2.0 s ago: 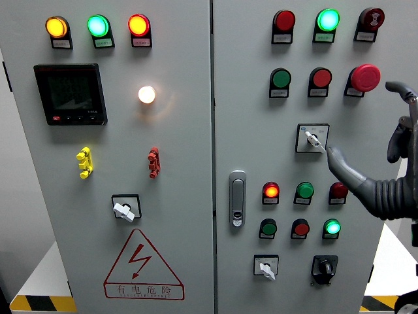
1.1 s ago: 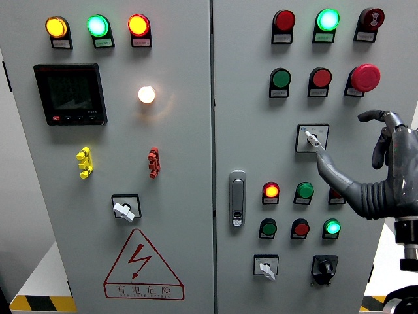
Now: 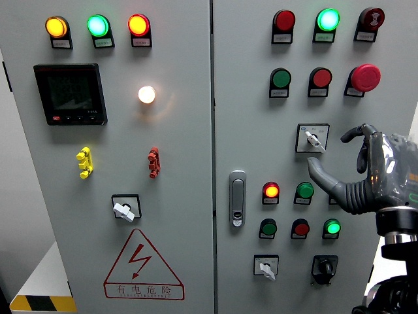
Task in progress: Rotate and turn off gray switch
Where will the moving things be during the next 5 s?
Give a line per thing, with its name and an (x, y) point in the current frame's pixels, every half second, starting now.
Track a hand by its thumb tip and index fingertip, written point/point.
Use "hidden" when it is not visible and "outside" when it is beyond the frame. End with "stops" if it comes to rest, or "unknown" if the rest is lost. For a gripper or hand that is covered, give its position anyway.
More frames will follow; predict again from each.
gray five-fingered robot hand: (311, 159)/(342, 140) (306, 155)/(336, 141) (300, 155)/(330, 143) (298, 155)/(328, 144) (295, 155)/(325, 147) (292, 152)/(323, 146) (293, 147)/(321, 144) (296, 144)/(320, 143) (303, 141)/(321, 143) stops

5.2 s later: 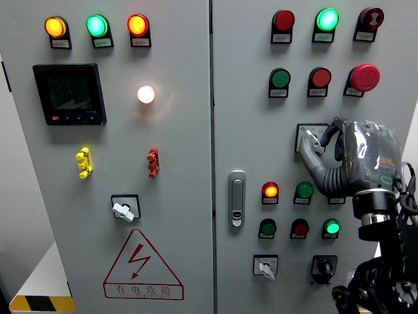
gray five-fingered robot hand: (305, 137)/(322, 145) (307, 135)/(321, 144) (308, 137)/(321, 139) (308, 139)/(323, 144) (309, 138)/(324, 147) (310, 138)/(326, 148) (311, 138)/(326, 148) (311, 137)/(326, 148) (311, 134)/(325, 147) (314, 132)/(324, 147) (315, 134)/(326, 143)

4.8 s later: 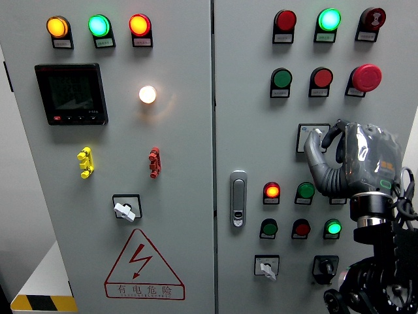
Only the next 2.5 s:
gray five-fingered robot hand: (315, 132)/(324, 147) (315, 137)/(330, 137) (328, 145)/(346, 136) (327, 152)/(351, 125) (326, 168)/(369, 109) (328, 173)/(381, 99)

